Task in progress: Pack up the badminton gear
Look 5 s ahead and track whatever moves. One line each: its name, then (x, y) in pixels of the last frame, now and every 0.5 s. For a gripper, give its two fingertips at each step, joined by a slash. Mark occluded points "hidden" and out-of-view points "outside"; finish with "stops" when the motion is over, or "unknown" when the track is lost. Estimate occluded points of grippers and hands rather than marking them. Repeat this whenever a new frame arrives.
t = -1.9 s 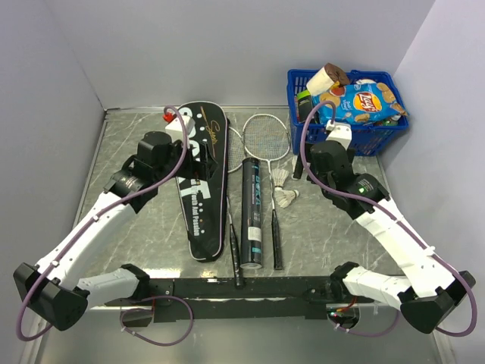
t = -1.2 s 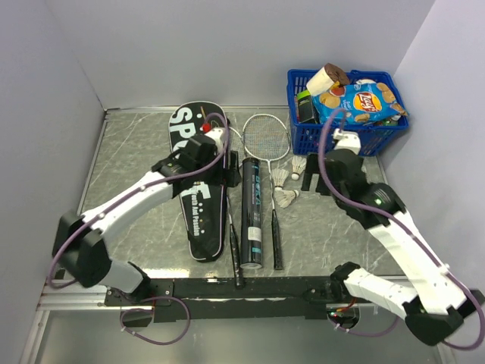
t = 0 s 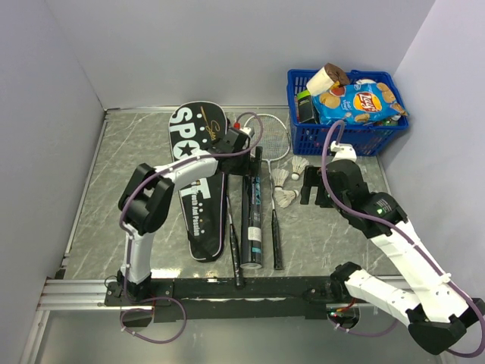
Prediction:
black shuttlecock tube: (252, 213) (255, 214) (239, 205) (227, 186) (200, 203) (186, 226) (198, 233) (206, 242) stops
white racket with black handle: (229, 203) (229, 203) (219, 203) stops
clear plastic tube lid: hidden hidden hidden hidden hidden hidden (245, 199) (257, 213) stops
robot's left gripper: (239, 173)/(261, 175) (240, 180)/(261, 184) (242, 179)/(257, 182) (248, 137)/(265, 143) (217, 165)/(233, 180) (205, 186)/(218, 204) (224, 203)/(233, 223) (238, 218)/(243, 238) stops
robot's right gripper: (303, 191)/(331, 192) (301, 195)/(329, 195) (302, 196)/(329, 196) (301, 196)/(329, 196) (298, 191)/(326, 191) (294, 200)/(320, 196) (277, 214)/(293, 204) (264, 209)/(272, 202) (255, 212)/(260, 208) (252, 218)/(255, 215) (253, 216)/(253, 216)

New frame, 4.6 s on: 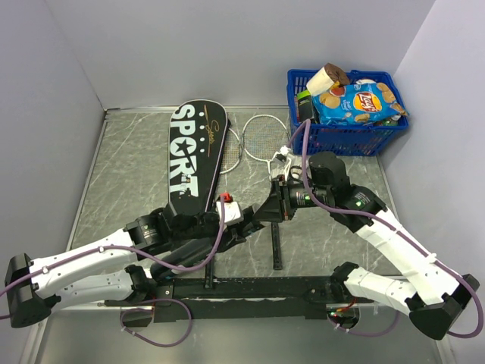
black shuttlecock tube: (206, 246) (207, 245) (207, 245) (207, 245) (207, 247) (206, 250) (205, 254) stops
clear plastic tube lid: (257, 217) (259, 215) (262, 214) (272, 205) (280, 199) hidden (334, 218) (334, 218) (334, 219) (334, 219) hidden
robot's right gripper: (252, 217)/(254, 216) (253, 216)/(253, 216) (258, 214)/(258, 214) (271, 205)/(271, 205) (309, 185)/(309, 185) (333, 203)/(333, 203) (326, 207)/(336, 212) (295, 188)/(309, 188) (280, 194)/(292, 189) (282, 195)/(293, 189) (285, 196)/(293, 191)

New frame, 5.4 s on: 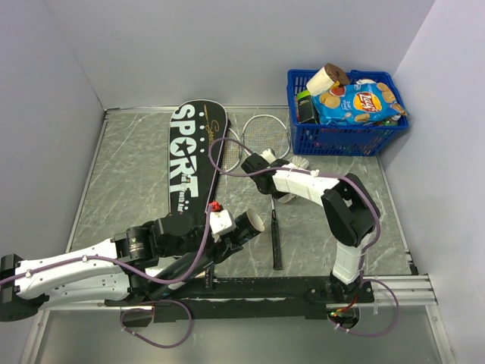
white feather shuttlecock: (286, 196) hidden (282, 194) (275, 215) (268, 224) (254, 228) hidden hidden hidden hidden hidden
robot's right gripper: (291, 190)/(291, 190) (295, 181)/(295, 181) (286, 191)/(286, 191) (279, 212)/(279, 212) (273, 219)/(273, 219) (256, 225)/(256, 225) (240, 236)/(240, 236) (235, 233)/(239, 229) (254, 201)/(267, 194) (266, 159)/(284, 157) (259, 160)/(275, 154)

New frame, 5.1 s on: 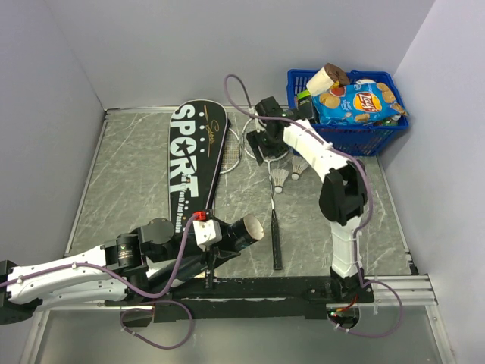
black shuttlecock tube: (205, 256) (205, 256) (205, 257) (205, 257) (205, 256) (204, 252) (203, 249) (203, 246) (203, 244) (206, 241) (207, 241)
white feather shuttlecock: (280, 180) (280, 180) (281, 179) (283, 179) (283, 165) (285, 179) (275, 190) (254, 201) (242, 201) (239, 198) (237, 197)
robot's left gripper: (235, 229)/(241, 252) (235, 230)/(241, 253) (236, 230)/(241, 254) (236, 232)/(241, 255) (235, 230)/(241, 253) (232, 219)/(242, 240) (232, 215)/(243, 234) (230, 210)/(242, 229) (224, 206)/(237, 224) stops
robot's right gripper: (260, 163)/(276, 157) (264, 168)/(279, 162) (268, 174)/(278, 170) (275, 174)/(275, 174) (275, 152)/(275, 152) (280, 166)/(280, 166) (274, 175)/(274, 175) (252, 187)/(252, 187) (241, 202)/(241, 202) (249, 183)/(260, 178) (291, 163)/(307, 167)

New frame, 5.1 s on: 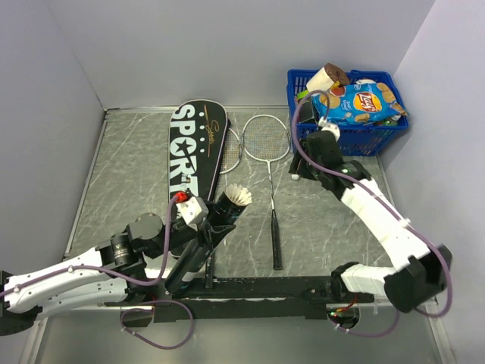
black shuttlecock tube: (207, 241) (207, 244) (207, 245) (207, 245) (207, 245) (207, 246) (207, 247) (208, 248) (206, 249) stops
white feather shuttlecock: (237, 197) (236, 200) (236, 203) (236, 203) (236, 204) (236, 205) (237, 206) (238, 209) (235, 208) (228, 208) (230, 212)
robot's left gripper: (223, 205)/(235, 224) (224, 209)/(235, 229) (223, 211)/(234, 231) (223, 211)/(234, 231) (223, 211)/(234, 232) (223, 212)/(234, 232) (223, 213)/(235, 234) (225, 216)/(236, 236) (223, 215)/(234, 236) (219, 216)/(230, 237) (219, 220)/(230, 242)
robot's right gripper: (292, 165)/(309, 170) (289, 175)/(307, 181) (291, 174)/(307, 180) (291, 172)/(305, 177) (293, 171)/(303, 176) (293, 174)/(302, 178) (294, 178)/(300, 180) (290, 194)/(295, 197) (256, 199)/(260, 204) (236, 201)/(246, 211) (231, 190)/(245, 200)

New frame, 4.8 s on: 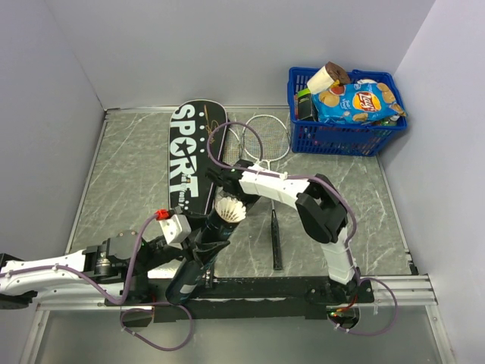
white feather shuttlecock: hidden (226, 197) (226, 197) (226, 197) (229, 201) (231, 202) (231, 202) (231, 203) (232, 203) (234, 204) (238, 192)
robot's right gripper: (231, 200)/(243, 211) (238, 163)/(251, 170) (219, 181)/(219, 181) (221, 176)/(221, 176) (239, 196)/(239, 196) (252, 193)/(256, 193) (239, 183)/(248, 181) (232, 192)/(238, 191) (231, 197)/(235, 196) (231, 200)/(231, 200) (237, 191)/(237, 191)

